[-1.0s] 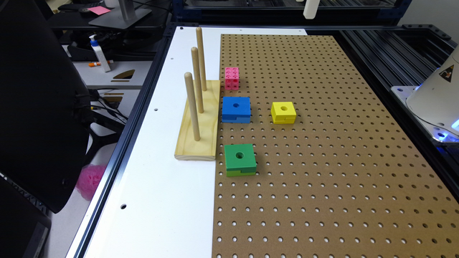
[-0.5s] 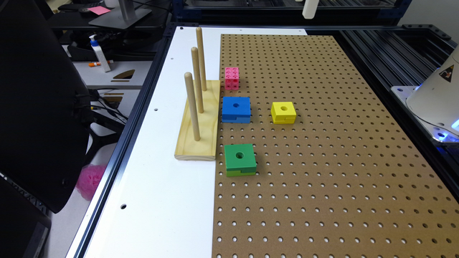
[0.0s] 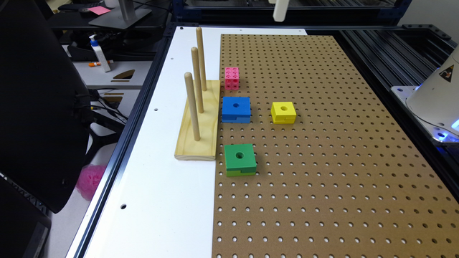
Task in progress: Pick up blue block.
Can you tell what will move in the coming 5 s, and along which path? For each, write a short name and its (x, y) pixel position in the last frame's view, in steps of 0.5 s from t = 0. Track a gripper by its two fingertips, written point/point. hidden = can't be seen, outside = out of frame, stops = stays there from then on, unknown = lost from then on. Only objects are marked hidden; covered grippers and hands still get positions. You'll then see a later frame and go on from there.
white robot gripper: (278, 20)/(272, 2) (273, 34)/(267, 15) (267, 48)/(262, 27) (262, 62)/(257, 39) (254, 76)/(250, 53) (247, 90)/(244, 67) (241, 111)/(238, 87) (237, 115)/(235, 90) (237, 121)/(235, 97) (236, 123)/(234, 98) (233, 124)/(232, 101)

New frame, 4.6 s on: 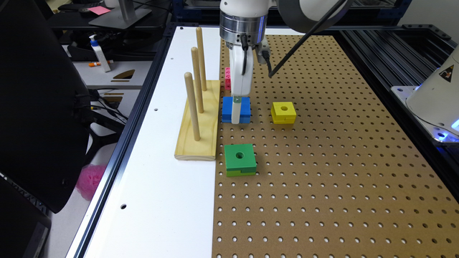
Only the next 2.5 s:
blue block: (236, 110) (236, 110) (237, 106) (238, 96) (239, 85) (240, 79)
white robot gripper: (235, 123)/(234, 98) (233, 125)/(232, 102) (232, 122)/(231, 100) (233, 112)/(232, 90) (233, 101)/(232, 80) (234, 95)/(232, 75)

